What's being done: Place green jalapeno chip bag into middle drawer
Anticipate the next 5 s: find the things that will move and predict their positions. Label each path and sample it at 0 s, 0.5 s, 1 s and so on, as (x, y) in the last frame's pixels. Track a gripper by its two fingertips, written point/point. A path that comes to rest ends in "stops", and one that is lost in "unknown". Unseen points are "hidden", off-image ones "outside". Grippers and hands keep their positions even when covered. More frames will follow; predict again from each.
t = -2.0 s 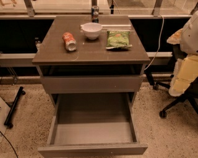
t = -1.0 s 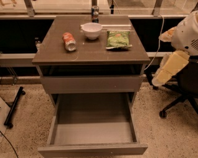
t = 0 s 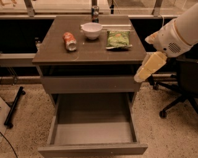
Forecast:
yellow two-finger gripper: (137, 80)/(146, 40) (124, 78)/(134, 41) (114, 74)/(126, 40) (109, 71)/(122, 38) (106, 67)/(121, 38) (104, 64)/(122, 37) (105, 58)/(125, 36) (108, 53)/(128, 36) (110, 49)/(129, 36) (112, 48)/(125, 39) (117, 46)/(123, 41)

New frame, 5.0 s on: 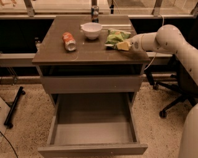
green jalapeno chip bag: (117, 39) (118, 40) (118, 48) (116, 59) (118, 80) (118, 100) (112, 108) (109, 109) (101, 113) (97, 118) (95, 125)
yellow two-finger gripper: (117, 46)/(123, 41) (120, 43)/(124, 39) (120, 50)/(124, 45) (120, 61)/(124, 56) (122, 81)/(126, 75) (122, 101)/(126, 94) (114, 108)/(118, 103) (111, 109)/(115, 104) (103, 113)/(107, 108) (99, 117)/(103, 113) (97, 123)/(100, 119)

